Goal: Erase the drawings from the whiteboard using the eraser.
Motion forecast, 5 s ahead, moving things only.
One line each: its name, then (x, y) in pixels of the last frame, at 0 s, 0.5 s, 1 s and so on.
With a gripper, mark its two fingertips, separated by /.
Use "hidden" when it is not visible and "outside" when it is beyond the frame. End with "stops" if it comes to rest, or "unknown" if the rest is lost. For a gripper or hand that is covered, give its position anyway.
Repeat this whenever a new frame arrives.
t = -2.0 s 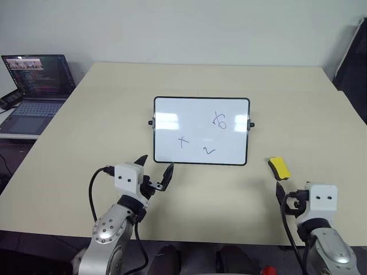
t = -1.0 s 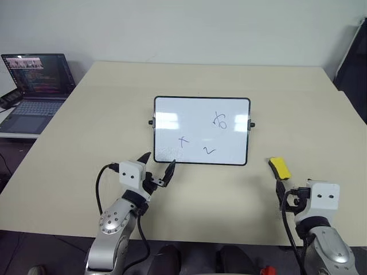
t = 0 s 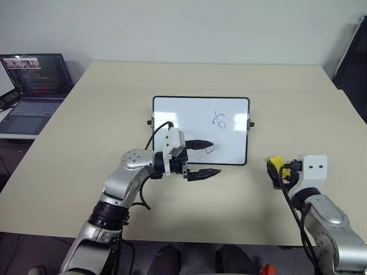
yellow and black eraser: (279, 168) (279, 168) (279, 168) (279, 168) (280, 166) (271, 162) (249, 138) (227, 119) (229, 127) (231, 134) (220, 119)
left gripper: (213, 144)/(221, 171) (225, 150)/(228, 178) (224, 149)/(227, 177) (223, 148)/(226, 176) (221, 145)/(225, 172) (203, 145)/(214, 168) (186, 133)/(203, 152) (185, 126)/(203, 143) (188, 126)/(206, 143) (191, 126)/(208, 143) (192, 126)/(209, 144)
right gripper: (268, 161)/(295, 160) (267, 158)/(293, 157) (265, 159)/(291, 157) (266, 160)/(288, 158) (269, 159)/(286, 157) (261, 157)/(277, 154) (238, 135)/(254, 131) (218, 117)/(232, 112) (220, 126)/(234, 120) (223, 134)/(235, 127) (212, 120)/(224, 112)

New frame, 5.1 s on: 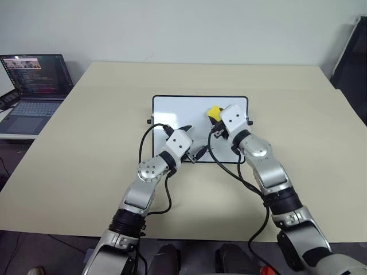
yellow and black eraser: (217, 115) (217, 111) (221, 125) (222, 110) (216, 115) (226, 124) (235, 130) (231, 116) (217, 105) (224, 115) (230, 125)
left gripper: (192, 126)/(209, 144) (190, 128)/(207, 145) (189, 128)/(207, 145) (190, 128)/(208, 146) (190, 129)/(208, 147) (191, 130)/(209, 147) (193, 130)/(211, 147) (195, 131)/(214, 148) (194, 131)/(213, 148) (185, 140)/(205, 155) (175, 148)/(196, 163)
right gripper: (209, 116)/(221, 108) (210, 113)/(222, 104) (213, 127)/(225, 118) (214, 112)/(226, 103) (209, 117)/(220, 108) (220, 127)/(230, 118) (228, 132)/(239, 123) (223, 119)/(235, 109) (210, 109)/(221, 99) (216, 118)/(227, 108) (221, 128)/(232, 118)

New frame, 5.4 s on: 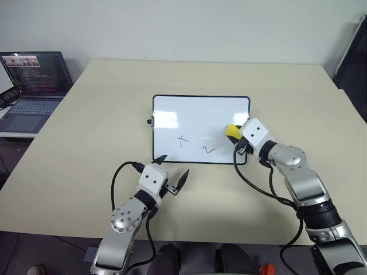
yellow and black eraser: (235, 133) (214, 146) (209, 155) (208, 150) (223, 152) (229, 152) (224, 154) (229, 157) (238, 156) (221, 150) (238, 154)
left gripper: (167, 155)/(189, 169) (167, 155)/(190, 169) (169, 153)/(190, 167) (169, 151)/(191, 165) (171, 149)/(193, 164) (174, 147)/(196, 163) (174, 148)/(196, 164) stops
right gripper: (226, 136)/(237, 125) (206, 150)/(212, 136) (203, 160)/(205, 148) (201, 155)/(203, 143) (216, 156)/(219, 144) (221, 156)/(225, 144) (217, 159)/(220, 146) (223, 162)/(225, 149) (231, 160)/(236, 148) (214, 153)/(219, 141) (231, 157)/(236, 146)

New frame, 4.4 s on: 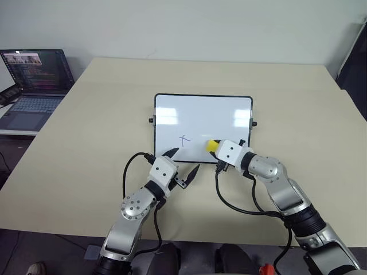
yellow and black eraser: (216, 148) (239, 155) (233, 150) (216, 136) (195, 128) (187, 150) (189, 129) (185, 154) (183, 129) (192, 134) (201, 142)
left gripper: (179, 148)/(200, 164) (178, 149)/(199, 164) (172, 147)/(194, 162) (145, 154)/(170, 162) (148, 155)/(173, 163) (150, 151)/(175, 159) (152, 149)/(177, 158) (153, 148)/(178, 157) (154, 149)/(178, 158) (157, 148)/(182, 157) (157, 146)/(182, 155)
right gripper: (209, 152)/(214, 140) (232, 159)/(237, 147) (226, 152)/(232, 141) (208, 140)/(214, 128) (189, 132)/(195, 121) (182, 155)/(186, 143) (183, 133)/(189, 121) (179, 159)/(184, 146) (178, 133)/(184, 122) (186, 139)/(192, 127) (195, 146)/(201, 134)

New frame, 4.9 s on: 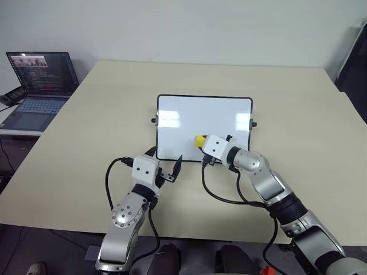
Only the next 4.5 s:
yellow and black eraser: (204, 143) (189, 139) (198, 139) (241, 138) (291, 160) (286, 162) (283, 164) (281, 166) stops
left gripper: (157, 146)/(182, 155) (157, 147)/(182, 156) (157, 148)/(181, 158) (190, 133)/(210, 151) (236, 150)/(243, 177) (239, 155)/(243, 183) (241, 157)/(243, 186) (239, 156)/(242, 184) (228, 146)/(235, 174) (177, 141)/(196, 157)
right gripper: (198, 147)/(204, 135) (183, 143)/(190, 131) (192, 143)/(198, 131) (232, 140)/(243, 129) (281, 159)/(294, 152) (276, 159)/(291, 155) (273, 159)/(288, 156) (269, 161)/(290, 157) (269, 155)/(297, 153) (286, 163)/(317, 164)

